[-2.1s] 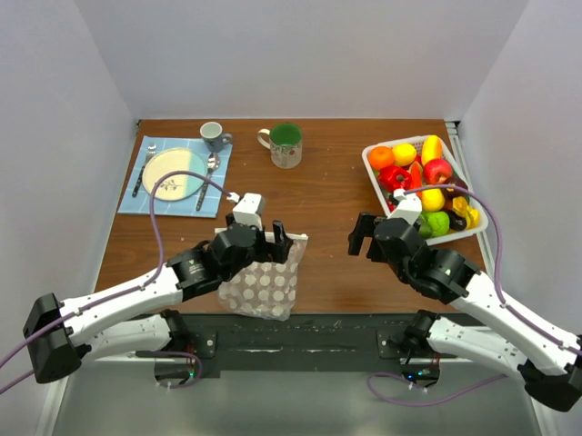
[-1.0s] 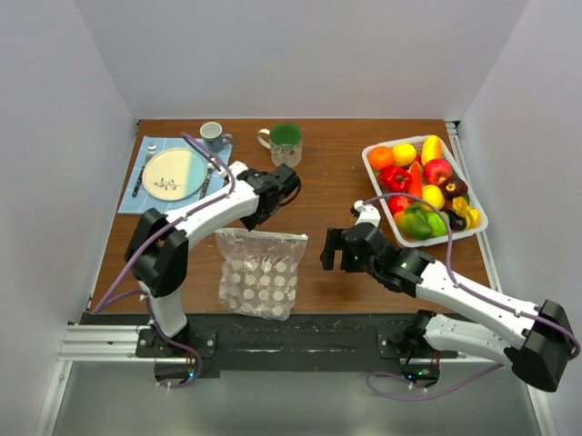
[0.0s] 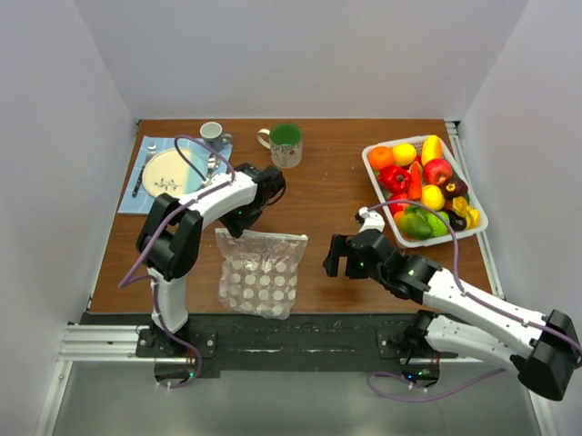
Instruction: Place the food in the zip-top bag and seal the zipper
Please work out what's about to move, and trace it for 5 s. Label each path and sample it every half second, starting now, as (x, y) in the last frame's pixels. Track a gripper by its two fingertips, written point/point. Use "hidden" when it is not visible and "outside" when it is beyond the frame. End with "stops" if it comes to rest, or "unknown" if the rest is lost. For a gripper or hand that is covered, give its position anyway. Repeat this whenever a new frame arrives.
clear polka-dot zip-top bag: (260, 272) (254, 271) (240, 252) (257, 230) (276, 219) (289, 208) (292, 208) (291, 207) (289, 206) (284, 209) (275, 217)
robot's left gripper: (232, 234)/(242, 223) (235, 235)/(235, 235) (255, 200)/(255, 200) (275, 201)/(275, 201) (279, 198)/(283, 198) (287, 206)/(302, 209) (292, 202)/(308, 205) (297, 195)/(310, 197) (262, 189)/(262, 189) (268, 201)/(268, 201) (267, 206)/(267, 206)
robot's right gripper: (324, 263)/(354, 262) (324, 265)/(353, 264) (316, 225)/(346, 225) (286, 220)/(309, 220) (302, 216)/(302, 216) (305, 208)/(305, 208) (304, 211)/(304, 211) (302, 209)/(302, 209) (314, 203)/(314, 203) (315, 198)/(315, 198) (307, 193)/(318, 193)

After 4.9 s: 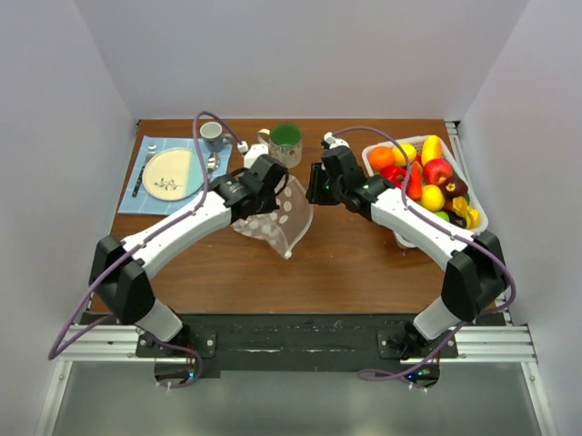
clear polka-dot zip-top bag: (276, 215) (266, 226) (276, 224) (276, 223) (277, 222) (278, 220) (279, 220) (281, 219) (285, 218) (301, 214) (304, 207)
red bell pepper: (394, 179) hidden (394, 179) (394, 179) (394, 179) (394, 177) (394, 173) (379, 173) (321, 194) (326, 200) (318, 205)
robot's left gripper: (266, 203)/(266, 203) (281, 207)/(281, 207) (295, 203)/(295, 203) (296, 203)/(296, 203) (296, 201)/(296, 201) (297, 199)/(297, 199) (296, 199)/(296, 199) (300, 199)/(300, 199) (302, 200)/(302, 200) (312, 191)/(312, 191) (310, 184)/(310, 184)
robot's right gripper: (307, 195)/(316, 195) (334, 178)/(360, 180) (385, 170)/(412, 182) (385, 170)/(410, 186) (383, 170)/(407, 187) (386, 172)/(404, 185) (388, 166)/(407, 179) (374, 166)/(395, 178) (315, 193)/(337, 198) (315, 198)/(337, 202) (313, 181)/(345, 185)

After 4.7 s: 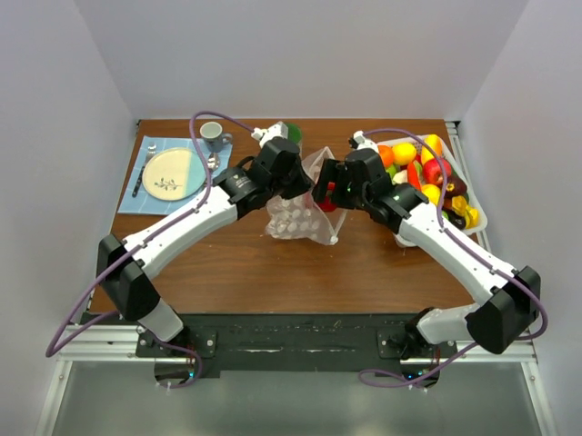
clear polka-dot zip-top bag: (306, 203) (302, 211) (297, 220) (293, 226) (289, 232) (286, 234) (286, 234) (286, 234) (288, 233) (300, 228) (306, 228)
red bell pepper: (328, 198) (309, 211) (292, 223) (287, 229) (282, 234) (279, 235) (278, 235) (279, 235) (280, 235) (292, 231) (296, 231)
dark purple round fruit: (456, 187) (456, 187) (455, 187) (455, 187) (454, 187) (453, 187) (453, 188) (443, 183) (425, 179) (354, 203) (322, 229)
robot's left gripper: (313, 184)/(313, 184) (307, 186)/(307, 186) (307, 199)/(307, 199) (307, 209)/(307, 209) (307, 210)/(307, 210) (306, 212)/(306, 212) (306, 212)/(306, 212) (306, 212)/(306, 212) (307, 212)/(307, 212) (319, 201)/(319, 201) (316, 202)/(316, 202)
robot's right gripper: (313, 192)/(340, 197) (335, 169)/(370, 173) (442, 159)/(476, 175) (451, 166)/(478, 183) (447, 171)/(469, 185) (447, 178)/(466, 190) (448, 179)/(466, 190) (450, 174)/(468, 186) (421, 168)/(441, 179) (330, 195)/(349, 198) (318, 192)/(346, 197)

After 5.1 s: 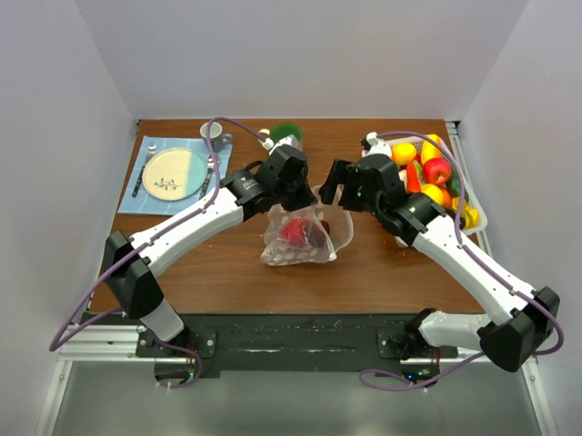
clear polka-dot zip-top bag: (306, 228) (310, 222) (309, 220) (291, 208) (277, 193) (298, 211) (303, 217) stops
red bell pepper: (296, 232) (301, 227) (300, 228) (292, 221) (261, 208) (282, 223) stops
dark purple round fruit: (319, 232) (322, 225) (319, 225) (292, 213) (257, 200) (294, 222) (294, 239) (290, 243) stops
robot's left gripper: (316, 201)/(316, 201) (314, 197)/(314, 197) (310, 196)/(310, 196) (285, 188)/(285, 188) (262, 159)/(262, 159) (277, 203)/(277, 203) (286, 199)/(286, 199) stops
robot's right gripper: (321, 190)/(348, 195) (337, 206)/(360, 209) (341, 216)/(363, 220) (313, 202)/(313, 202) (329, 188)/(329, 188) (328, 195)/(354, 195) (394, 214)/(426, 220) (400, 214)/(432, 221) (398, 218)/(431, 227) (393, 221)/(421, 228) (390, 217)/(417, 225)

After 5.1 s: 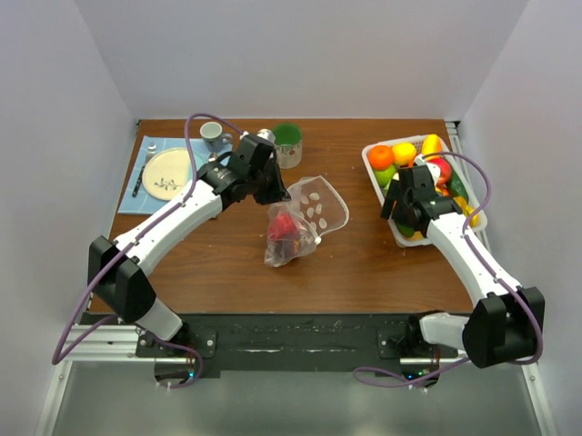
green and orange mango: (408, 220) (406, 220) (406, 217) (406, 210) (370, 196) (324, 206) (316, 212) (307, 219) stops
robot's left gripper: (289, 198)/(289, 198) (289, 198)/(289, 198) (290, 199)/(290, 199) (294, 201)/(294, 201) (306, 198)/(306, 198) (307, 193)/(307, 193) (302, 190)/(302, 190) (299, 184)/(299, 184) stops
robot's right gripper: (389, 213)/(416, 221) (390, 206)/(416, 213) (394, 207)/(415, 212) (395, 196)/(418, 203) (359, 183)/(379, 189) (314, 196)/(337, 202) (333, 168)/(365, 177) (407, 158)/(438, 171) (428, 159)/(456, 174) (426, 160)/(452, 176) (430, 165)/(447, 177)

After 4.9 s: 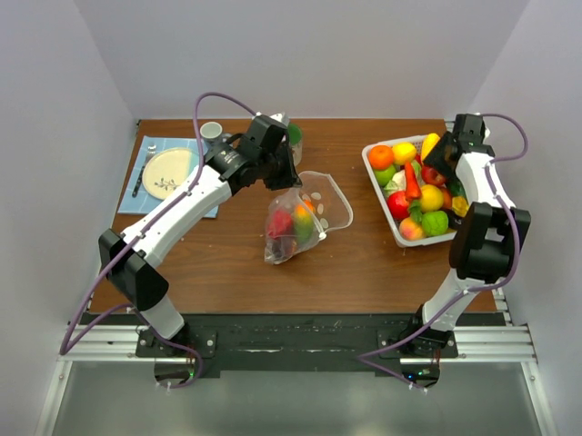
clear polka-dot zip-top bag: (305, 215) (305, 215) (305, 215) (305, 215) (304, 216) (304, 216) (304, 216) (303, 218) (303, 218) (300, 221) (297, 227)
red apple: (435, 173) (429, 161) (360, 177) (324, 216) (319, 221) (319, 222) (319, 222) (317, 222) (317, 223) (317, 226) (317, 235)
orange carrot with green leaves: (413, 185) (413, 185) hidden (413, 185) (413, 185) (413, 186) (413, 187) (410, 188) (400, 181) (353, 210) (339, 219)
robot's right gripper: (430, 166)/(445, 176) (438, 153)/(458, 167) (354, 164)/(375, 170) (308, 199)/(336, 202) (366, 166)/(400, 172) (397, 177)/(418, 177) (407, 178)/(421, 179) (408, 181)/(418, 181) (398, 172)/(407, 173) (343, 212)/(351, 212) (333, 227)/(341, 226)

